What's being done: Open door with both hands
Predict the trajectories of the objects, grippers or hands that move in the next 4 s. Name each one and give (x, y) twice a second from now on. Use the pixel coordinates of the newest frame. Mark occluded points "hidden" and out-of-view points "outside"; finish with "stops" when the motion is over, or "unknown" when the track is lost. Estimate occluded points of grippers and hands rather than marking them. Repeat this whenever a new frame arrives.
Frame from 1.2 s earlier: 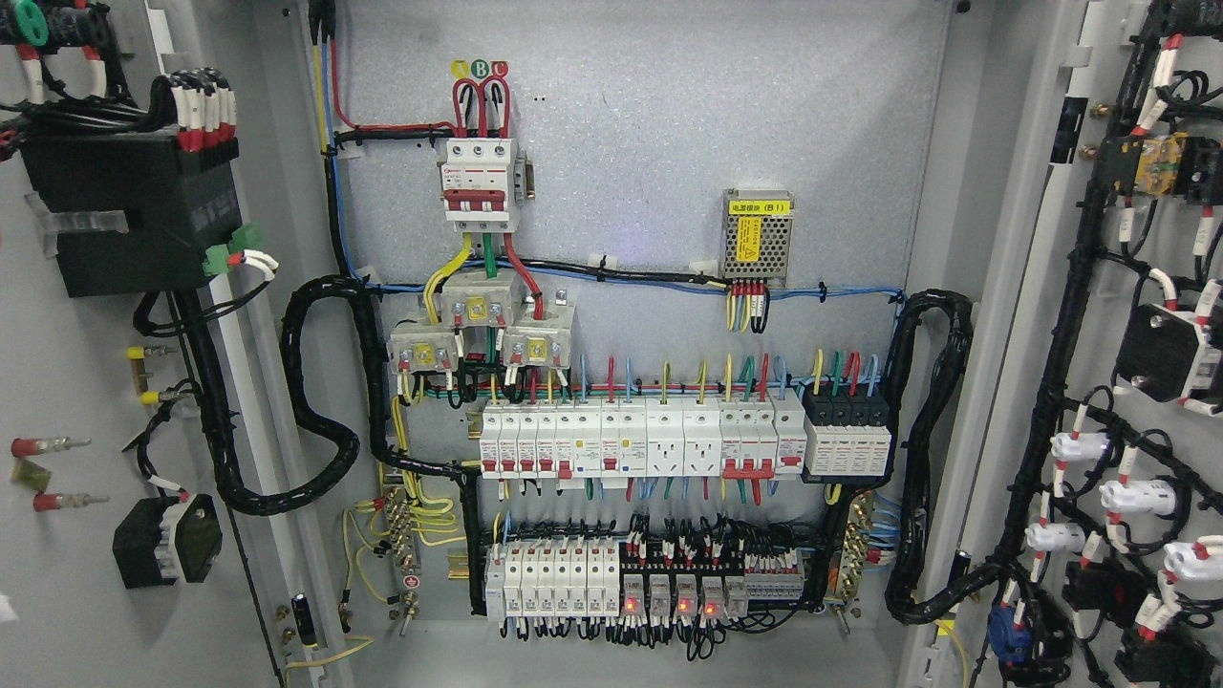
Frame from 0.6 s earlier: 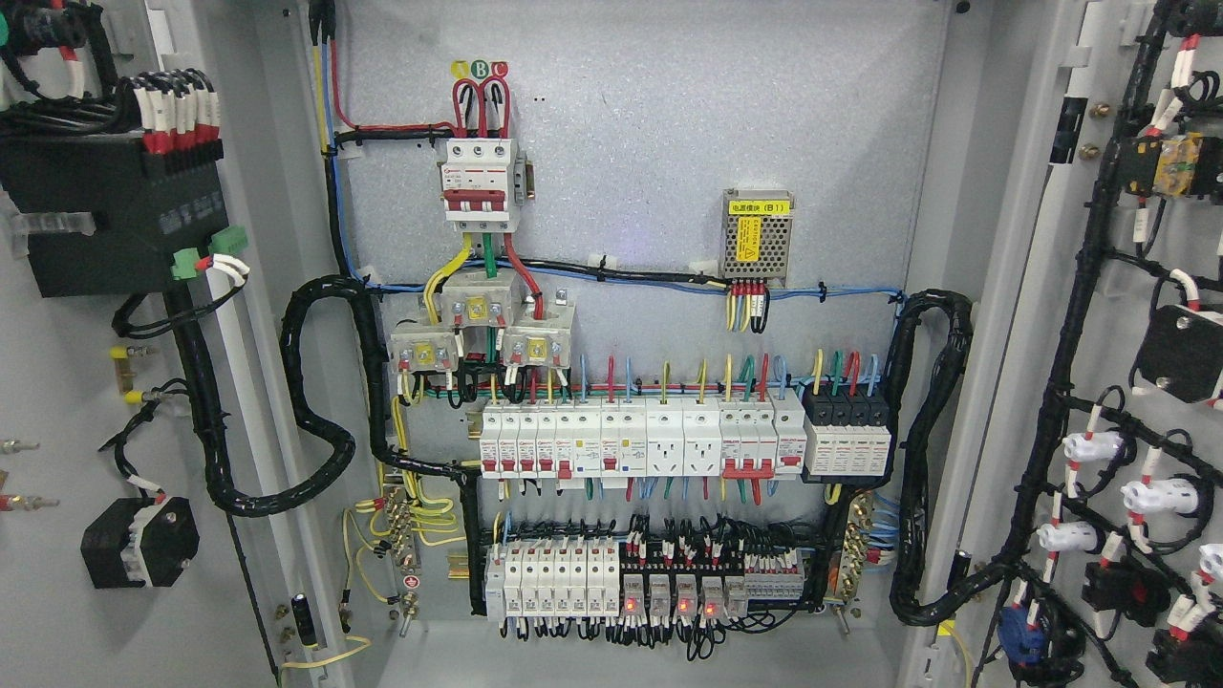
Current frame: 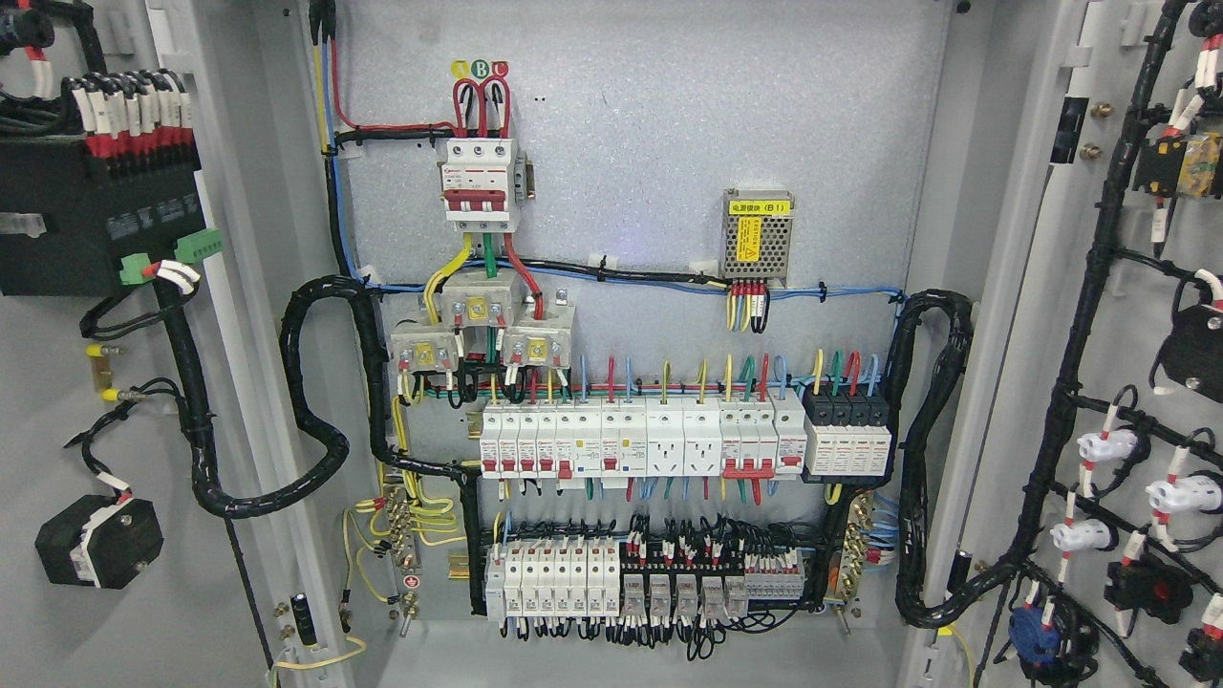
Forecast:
gray cabinet door with black meter: (88, 371) (75, 374) (68, 375) (63, 375) stops

